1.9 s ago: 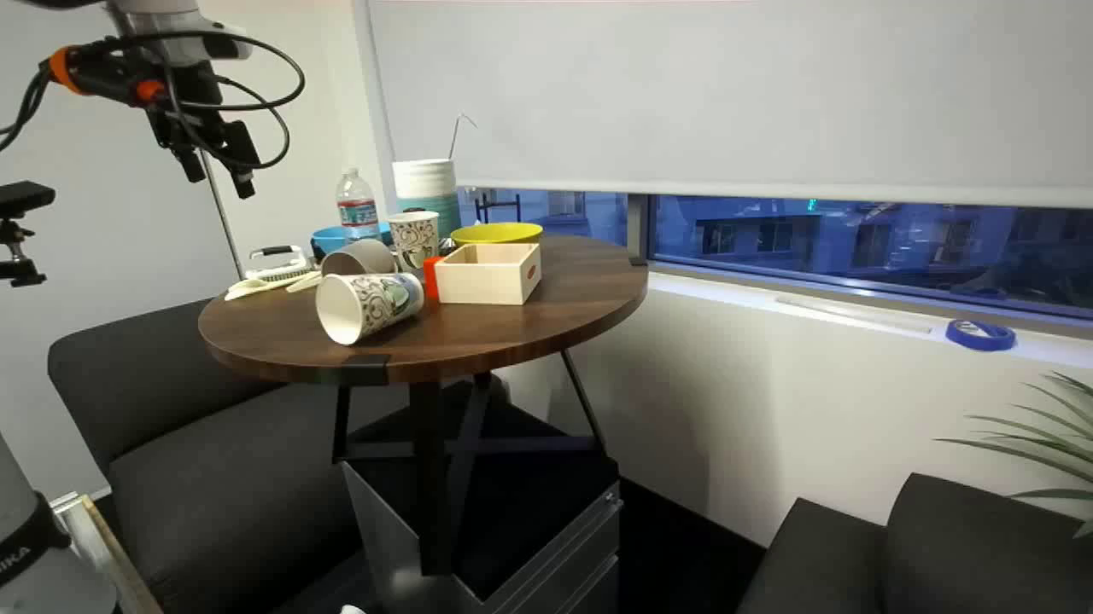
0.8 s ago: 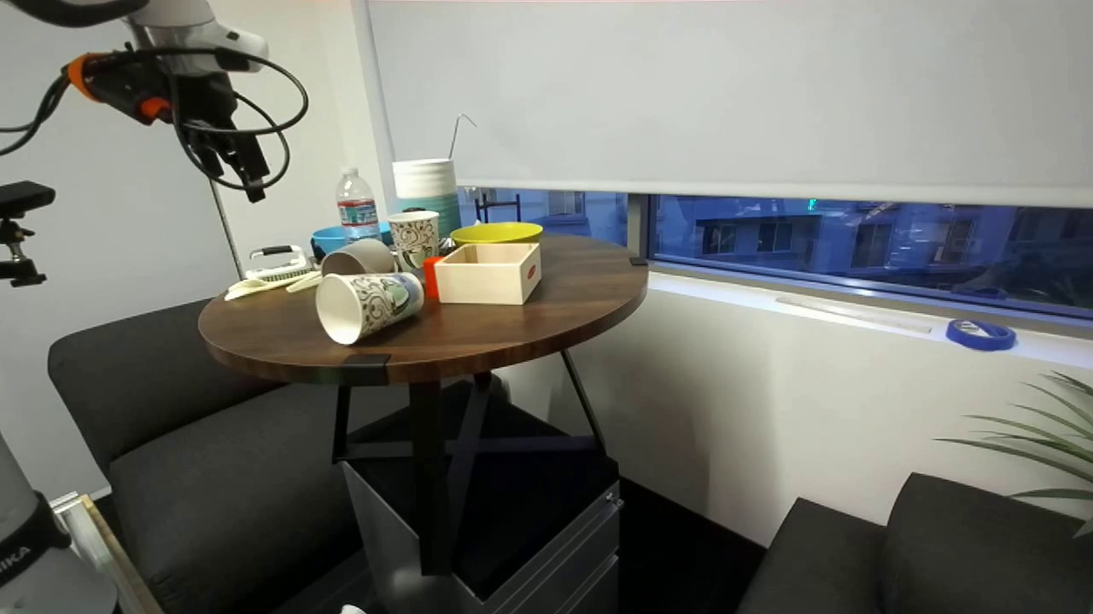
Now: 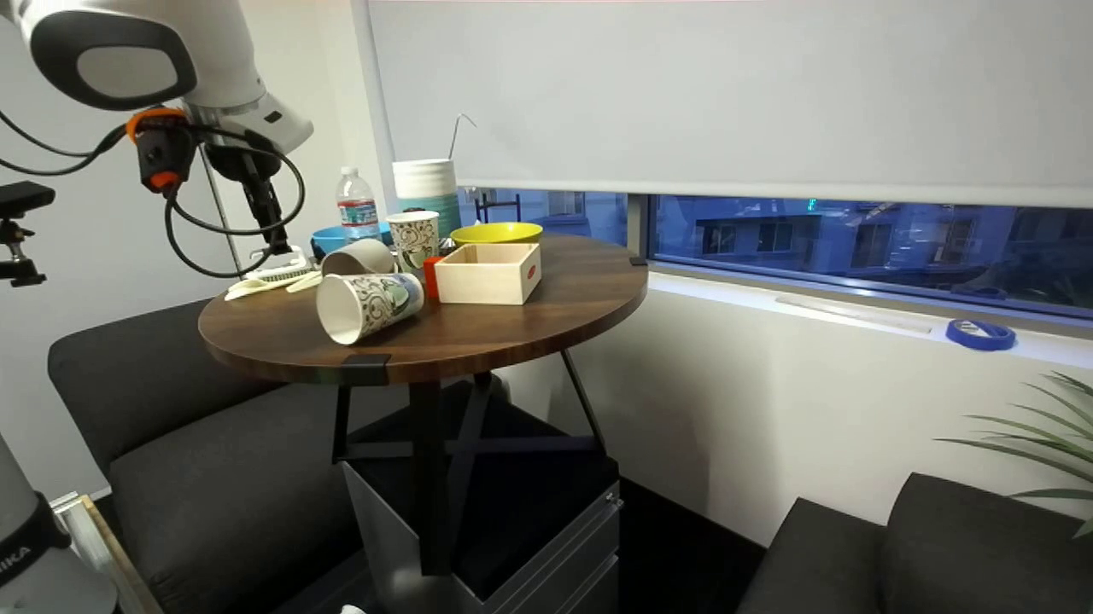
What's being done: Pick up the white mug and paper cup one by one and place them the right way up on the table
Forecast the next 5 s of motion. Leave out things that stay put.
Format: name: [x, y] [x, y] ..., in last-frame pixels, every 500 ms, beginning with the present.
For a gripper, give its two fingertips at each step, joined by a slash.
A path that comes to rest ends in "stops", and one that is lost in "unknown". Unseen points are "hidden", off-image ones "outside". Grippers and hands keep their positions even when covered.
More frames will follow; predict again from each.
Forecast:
white mug: [360, 268] [360, 268] [360, 268] [360, 268] [360, 268] [362, 268] [361, 266] [361, 263] [332, 266] [296, 271] [268, 278]
gripper: [281, 252]/[269, 216] [313, 262]/[305, 225] [329, 267]/[325, 229] [335, 270]/[332, 236] [341, 274]/[335, 233] [348, 270]/[344, 244] [353, 249]/[351, 241] [352, 244]/[351, 240] [332, 248]/[331, 245] [288, 259]/[287, 257] [257, 270]/[255, 269]

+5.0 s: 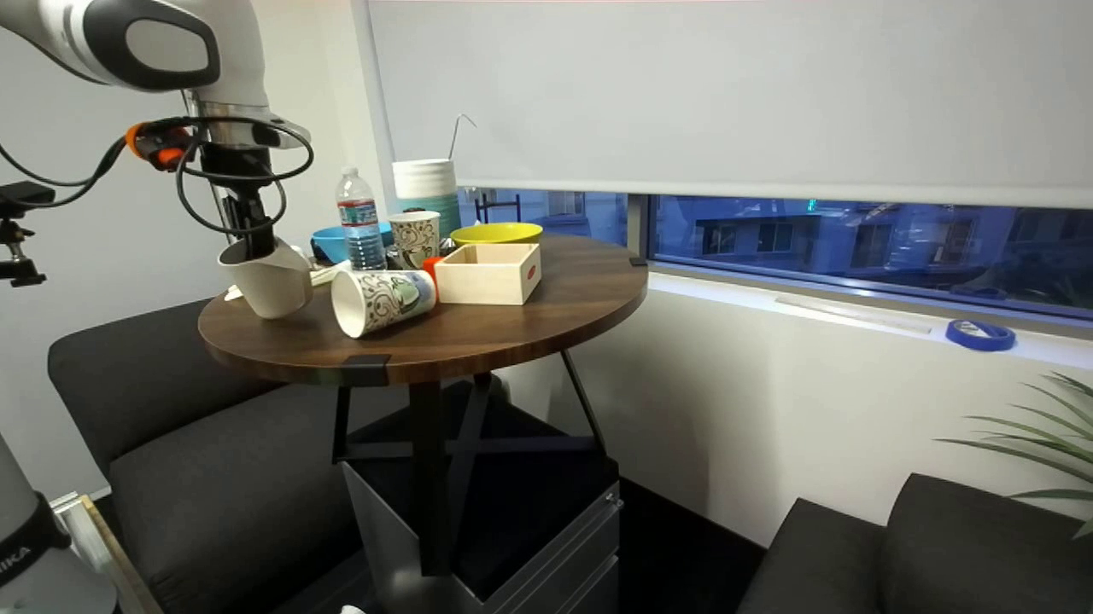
patterned paper cup: [383, 300] [383, 300] [383, 300] [383, 300] [383, 300] [383, 300] [385, 299] [388, 297] [392, 295] [369, 286] [340, 276]
gripper: [257, 270]/[255, 269] [267, 275]/[254, 268] [274, 238]/[254, 226] [272, 241]/[268, 215] [280, 252]/[280, 223] [309, 273]/[326, 232] [347, 273]/[370, 227] [357, 288]/[383, 243] [366, 288]/[381, 263] [376, 260]/[378, 256] [344, 253]/[346, 250]

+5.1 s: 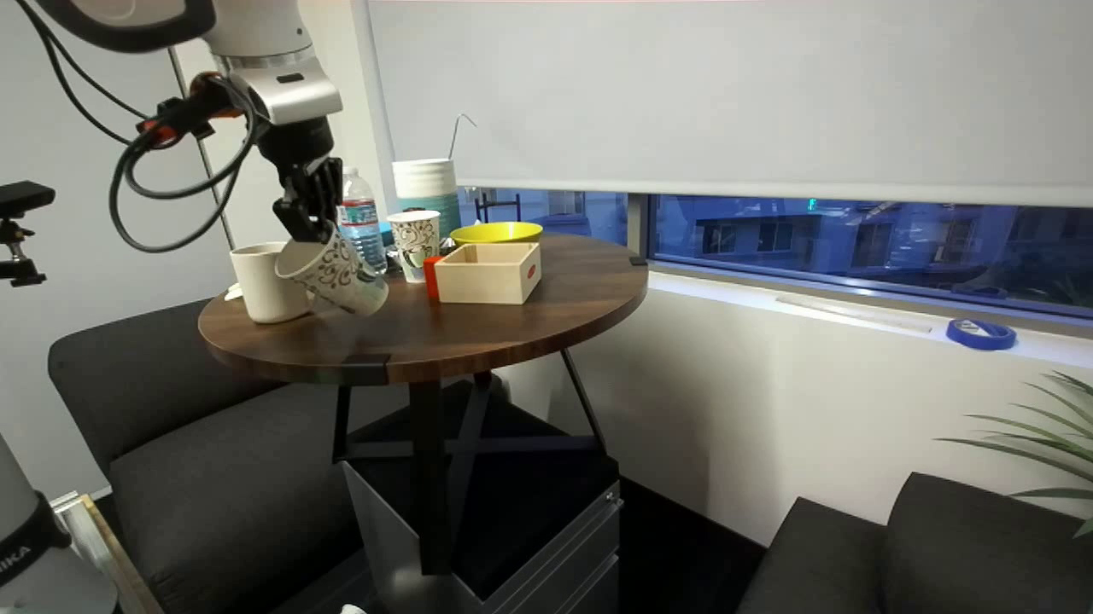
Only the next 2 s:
gripper: [331, 249]/[333, 246] [305, 248]/[306, 246] [331, 258]/[331, 257] [344, 252]/[348, 247] [345, 207]/[338, 201]

